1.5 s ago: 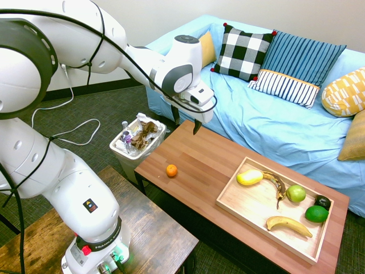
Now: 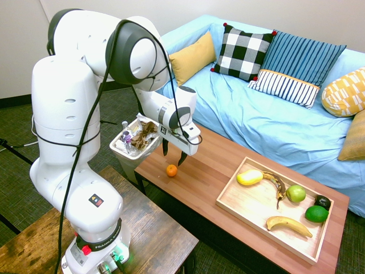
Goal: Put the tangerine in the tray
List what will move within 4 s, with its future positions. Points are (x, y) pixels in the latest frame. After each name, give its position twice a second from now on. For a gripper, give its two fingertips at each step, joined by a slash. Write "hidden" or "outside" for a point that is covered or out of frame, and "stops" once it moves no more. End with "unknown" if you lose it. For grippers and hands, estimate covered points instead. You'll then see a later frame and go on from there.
small orange tangerine: (172, 171) (171, 170) (171, 170) (178, 169) (202, 168) (226, 170) (251, 186) (253, 191) (253, 195)
gripper: (180, 163)/(167, 154) (178, 174)/(166, 165) (177, 175)/(165, 166) (175, 171)/(168, 166) (196, 158)/(191, 153) (234, 178)/(229, 171) (255, 191)/(250, 184) (255, 200)/(251, 193) (255, 200)/(251, 193)

